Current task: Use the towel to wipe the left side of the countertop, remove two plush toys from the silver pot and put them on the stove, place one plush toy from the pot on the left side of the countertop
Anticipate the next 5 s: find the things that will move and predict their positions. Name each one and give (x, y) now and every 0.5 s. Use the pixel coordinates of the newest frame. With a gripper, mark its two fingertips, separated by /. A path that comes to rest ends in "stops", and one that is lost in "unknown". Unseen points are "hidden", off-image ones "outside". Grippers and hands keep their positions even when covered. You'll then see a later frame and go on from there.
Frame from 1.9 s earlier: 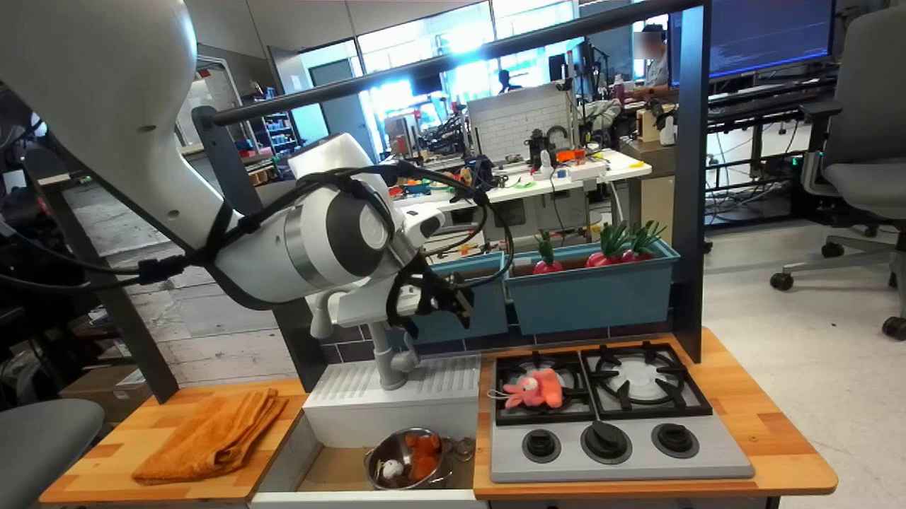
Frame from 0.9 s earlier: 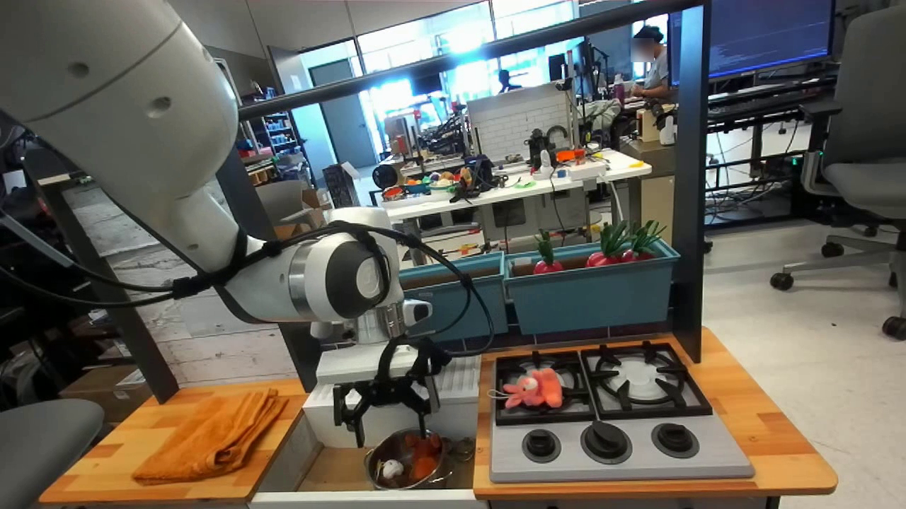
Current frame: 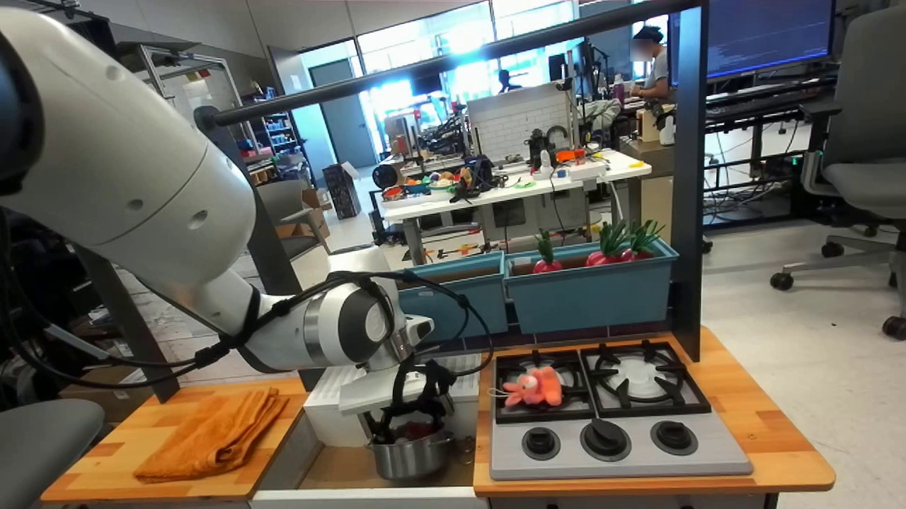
orange-brown teddy bear: (419, 438) (426, 442) (422, 436) (411, 405) (413, 375) (493, 345) (561, 335) (581, 362) stops
brown and white plush toy: hidden hidden (405, 465) (416, 461) (426, 458) stops
gripper: (438, 437)/(396, 449) (427, 443)/(411, 447) (411, 440)/(410, 441) (388, 397)/(386, 398) (396, 364)/(394, 364) (482, 307)/(480, 307) (559, 321)/(557, 321) (584, 335)/(568, 330) (580, 340)/(546, 329) (564, 314)/(509, 312) (478, 306)/(420, 311)

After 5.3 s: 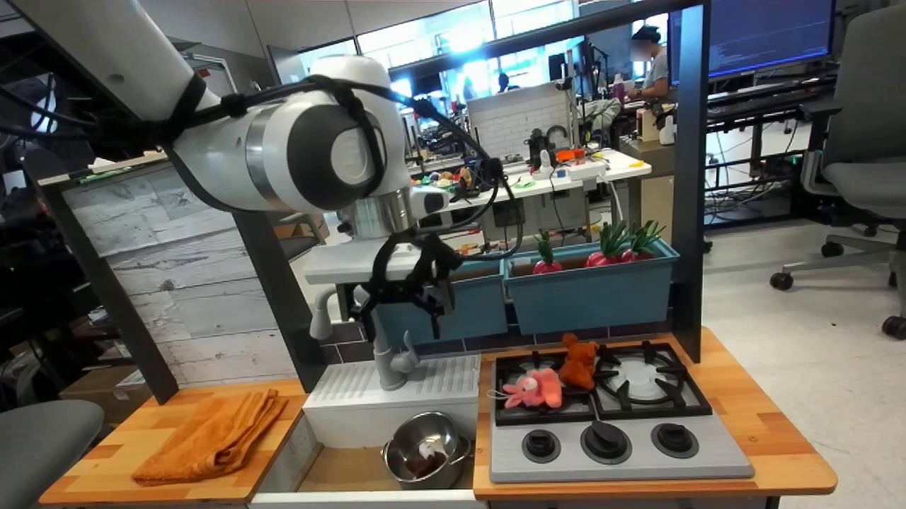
brown and white plush toy: (426, 458) (426, 458) (426, 458) (426, 458) (427, 455) (435, 429) (442, 371) (376, 335) (286, 359) (198, 407) (161, 426)
gripper: (436, 337)/(377, 342) (412, 400)/(354, 405) (435, 427)/(386, 433) (456, 449)/(411, 455) (439, 455)/(423, 457) (441, 439)/(435, 440) (456, 379)/(449, 381) (401, 326)/(394, 328) (249, 349)/(241, 352) (165, 393)/(157, 398) (177, 424)/(167, 432)

